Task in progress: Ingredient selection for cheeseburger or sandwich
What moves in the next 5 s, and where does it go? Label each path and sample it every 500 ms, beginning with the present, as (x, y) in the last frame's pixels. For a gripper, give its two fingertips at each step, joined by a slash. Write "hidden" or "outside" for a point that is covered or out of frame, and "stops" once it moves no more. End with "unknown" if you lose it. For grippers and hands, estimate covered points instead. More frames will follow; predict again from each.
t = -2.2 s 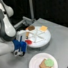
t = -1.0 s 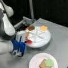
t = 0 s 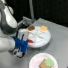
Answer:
red tomato slice: (30, 41) (35, 46) (39, 52) (41, 56) (43, 58) (45, 60) hidden hidden hidden hidden hidden
gripper: (28, 41)/(28, 41) (33, 46)/(33, 46) (37, 53)/(38, 53) (40, 57)/(40, 56) (42, 59)/(42, 58) (43, 61)/(43, 60) (44, 62)/(44, 61) (45, 63)/(46, 62) (45, 64)/(45, 63) (44, 63)/(44, 62) (44, 63)/(44, 62)

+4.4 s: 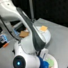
red tomato slice: hidden hidden (45, 62) (45, 63) (46, 63) stops
gripper: (44, 63)/(45, 63) (44, 63)/(44, 62) (44, 63)/(44, 62) (43, 65)/(45, 61) (43, 67)/(46, 58) (42, 63)/(46, 52) (38, 55)/(43, 45) (35, 44)/(42, 36) (31, 37)/(38, 31) (30, 33)/(37, 28) (31, 33)/(37, 28)

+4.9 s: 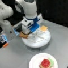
bread slice: (24, 35) (24, 35) (24, 35) (24, 35) (24, 35) (24, 35) (24, 35) (24, 35) (24, 35) (24, 35) (24, 37)
yellow cheese slice: (44, 28) (44, 28) (44, 28) (44, 28) (44, 28) (44, 28) (44, 28) (44, 28) (44, 28) (43, 28) (41, 28)
gripper: (30, 33)/(37, 28) (32, 33)/(38, 28) (32, 35)/(37, 30) (32, 37)/(37, 32) (32, 37)/(37, 32) (33, 38)/(38, 33) (33, 38)/(38, 33) (33, 37)/(38, 32) (33, 37)/(38, 32) (33, 38)/(37, 32) (33, 37)/(36, 32)

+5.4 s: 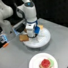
bread slice: (24, 38) (24, 38) (24, 38) (24, 39) (25, 39) (25, 40) (26, 41) (27, 41) (27, 42) stops
brown burger patty: (27, 30) (27, 30) (27, 30) (27, 31) (26, 31) (25, 32) (25, 33) (24, 33) (24, 34) stops
yellow cheese slice: (40, 27) (40, 27) (40, 27) (39, 27) (38, 27) hidden hidden hidden (34, 28) stops
gripper: (33, 37)/(36, 32) (33, 37)/(36, 32) (34, 38)/(36, 32) (35, 38)/(35, 32) (35, 38)/(35, 32) (36, 38)/(34, 32) (37, 37)/(34, 32) (37, 37)/(34, 32) (37, 37)/(33, 33) stops

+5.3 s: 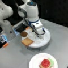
gripper: (38, 36)/(34, 32) (38, 35)/(34, 31) (33, 35)/(34, 29) (27, 35)/(34, 30) (19, 39)/(28, 34) (17, 42)/(24, 35) (20, 42)/(24, 33) (20, 43)/(23, 35) (22, 45)/(24, 36) (23, 46)/(24, 37) (25, 45)/(26, 37)

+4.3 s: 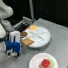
bread slice: (27, 42) (28, 42) (28, 42) (28, 42) (27, 41) (26, 41) (24, 43) (26, 44) (30, 49) (34, 54) (40, 57)
gripper: (23, 46)/(24, 37) (24, 45)/(25, 37) (26, 46)/(26, 38) (26, 45)/(26, 38) (25, 43)/(25, 41) (25, 42)/(25, 41) (21, 44)/(21, 43) (23, 45)/(23, 44) (27, 52)/(27, 50) (31, 56)/(31, 54) (38, 58)/(38, 56)

